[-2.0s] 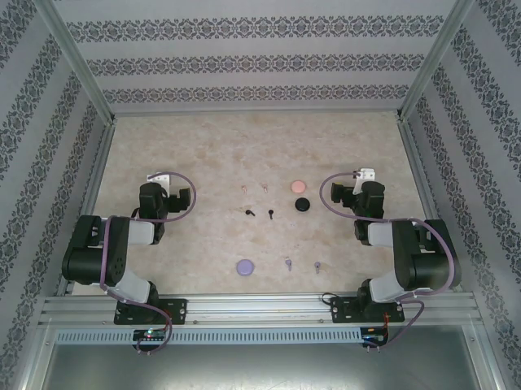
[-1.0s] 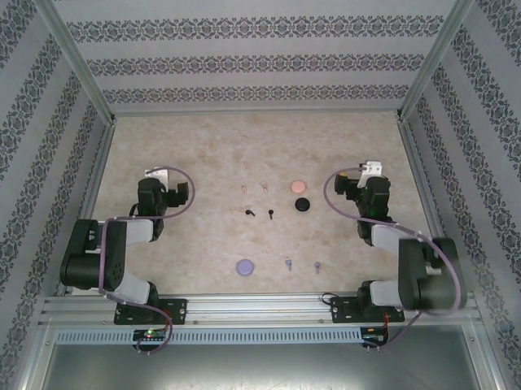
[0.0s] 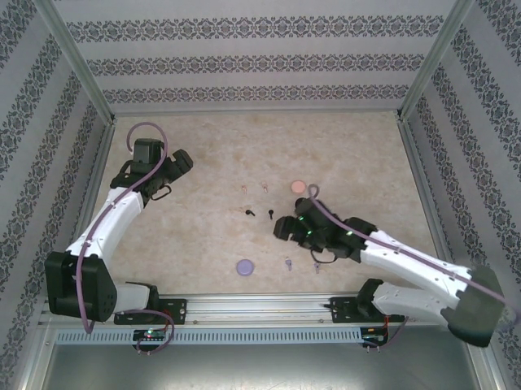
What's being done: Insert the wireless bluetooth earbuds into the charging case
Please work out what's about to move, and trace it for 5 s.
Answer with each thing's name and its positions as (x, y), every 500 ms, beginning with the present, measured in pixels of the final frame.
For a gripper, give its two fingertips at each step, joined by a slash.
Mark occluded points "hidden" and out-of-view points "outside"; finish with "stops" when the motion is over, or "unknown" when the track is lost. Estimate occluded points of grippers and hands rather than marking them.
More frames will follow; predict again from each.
purple charging case: (245, 267) (245, 267) (245, 268) (245, 268) (243, 268) (242, 268) (242, 267) (247, 236) (258, 239) stops
robot's right gripper: (280, 229)/(302, 237) (248, 251)/(268, 265) (235, 255)/(253, 270) (236, 262)/(253, 276) (239, 257)/(255, 269) (231, 262)/(250, 274) (237, 264)/(250, 271) (242, 238)/(255, 239) (250, 244)/(268, 239) (252, 241)/(272, 242) (246, 235)/(266, 242)

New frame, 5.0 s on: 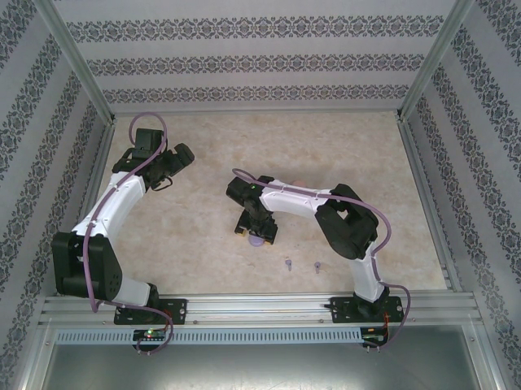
robot's left gripper: (164, 174)/(187, 157) (166, 174)/(189, 157) (169, 179)/(192, 163) (171, 185)/(193, 169) (170, 185)/(192, 169) (170, 185)/(192, 169) (170, 183)/(191, 166) stops
robot's right gripper: (246, 235)/(266, 242) (248, 236)/(265, 242) (250, 239)/(262, 243) (247, 237)/(267, 241) (246, 233)/(265, 238) (251, 237)/(263, 238) (254, 243)/(273, 237) (248, 231)/(270, 233) (249, 236)/(270, 239) (253, 240)/(273, 242) (255, 240)/(268, 242)

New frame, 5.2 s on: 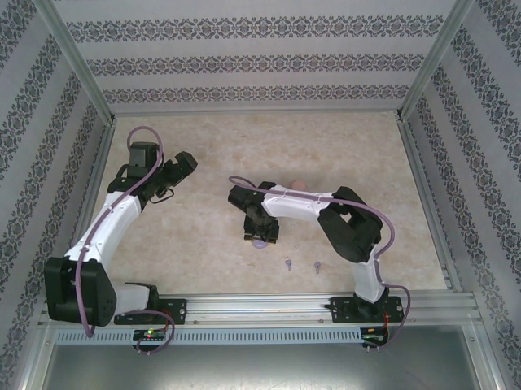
purple charging case: (260, 241) (253, 189) (239, 172) (235, 169) (233, 170) (232, 170) (232, 170) (233, 170) (239, 163) (248, 144) (248, 147)
robot's left gripper: (172, 181)/(193, 164) (183, 183)/(201, 170) (209, 181)/(223, 176) (223, 176)/(234, 174) (228, 169)/(235, 168) (231, 168)/(237, 167) (229, 168)/(235, 167) (232, 169)/(233, 169) (235, 163)/(237, 163) (247, 144)/(248, 145) (247, 152)/(248, 152)
robot's right gripper: (255, 239)/(268, 241) (248, 185)/(258, 193) (235, 166)/(243, 177) (231, 162)/(238, 173) (230, 163)/(237, 174) (229, 162)/(236, 173) (229, 162)/(236, 173) (231, 163)/(237, 174) (254, 139)/(267, 158) (266, 143)/(276, 149) (252, 150)/(260, 153)

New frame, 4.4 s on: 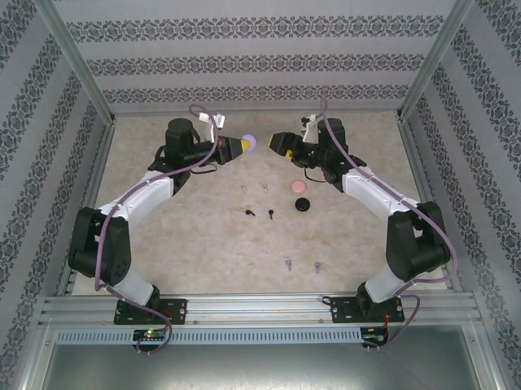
purple charging case: (248, 143) (248, 147) (247, 150) (249, 148) (250, 147) (250, 147) (250, 147) (251, 145) (256, 142) (268, 141) (263, 153)
robot's left gripper: (245, 144)/(247, 144) (247, 152)/(248, 152) (246, 151)/(247, 152) (247, 149)/(249, 149) (248, 148)/(250, 149) (249, 149)/(250, 149) (248, 148)/(250, 148) (249, 148)/(250, 148) (245, 145)/(254, 147) (243, 135)/(255, 140) (248, 154)/(256, 157)
robot's right gripper: (269, 143)/(280, 150) (253, 148)/(262, 151) (259, 149)/(266, 153) (264, 151)/(270, 154) (258, 146)/(263, 149) (256, 149)/(260, 151) (255, 149)/(257, 150) (255, 151)/(256, 151) (264, 144)/(264, 144) (276, 142)/(276, 142) (270, 156)/(270, 156)

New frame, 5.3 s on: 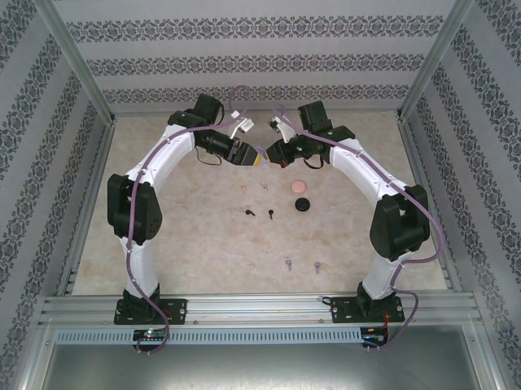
purple charging case: (259, 156) (259, 157) (258, 158) (255, 156) (250, 152) (244, 148) (234, 146) (234, 147) (236, 146) (239, 145) (241, 145)
robot's left gripper: (253, 159)/(260, 162) (255, 161)/(259, 163) (256, 161)/(258, 162) (255, 164)/(257, 165) (243, 151)/(246, 153) (245, 152)/(248, 155) (236, 150)/(240, 153) (235, 151)/(239, 154) (235, 152)/(239, 154) (236, 152)/(240, 154) (241, 149)/(245, 152)
robot's right gripper: (266, 156)/(266, 156) (264, 156)/(264, 156) (263, 156)/(266, 154) (281, 142)/(292, 140) (286, 216)/(301, 215) (285, 246)/(300, 246) (283, 261)/(296, 260) (285, 262)/(296, 261) (286, 262)/(293, 261) (287, 259)/(290, 259) (294, 195)/(298, 195)

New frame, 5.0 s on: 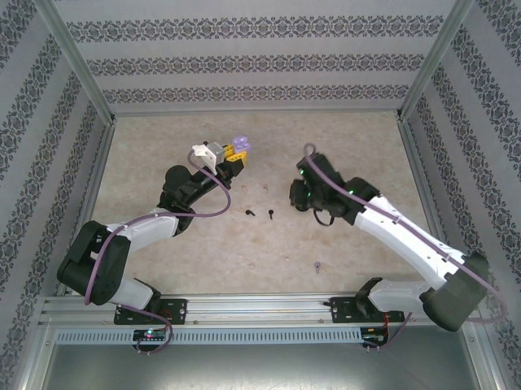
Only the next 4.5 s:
purple charging case: (241, 145) (256, 151) (261, 148) (262, 149) stops
robot's left gripper: (241, 149)/(245, 152) (256, 155)/(259, 159) (261, 151)/(265, 156) stops
robot's right gripper: (295, 193)/(298, 194) (284, 137)/(288, 137) (273, 140)/(277, 139) (265, 143)/(268, 142) (263, 147)/(266, 145) (263, 147)/(266, 145) (260, 154)/(262, 152) (266, 151)/(282, 145) (308, 188)/(324, 193) (315, 251)/(329, 256)

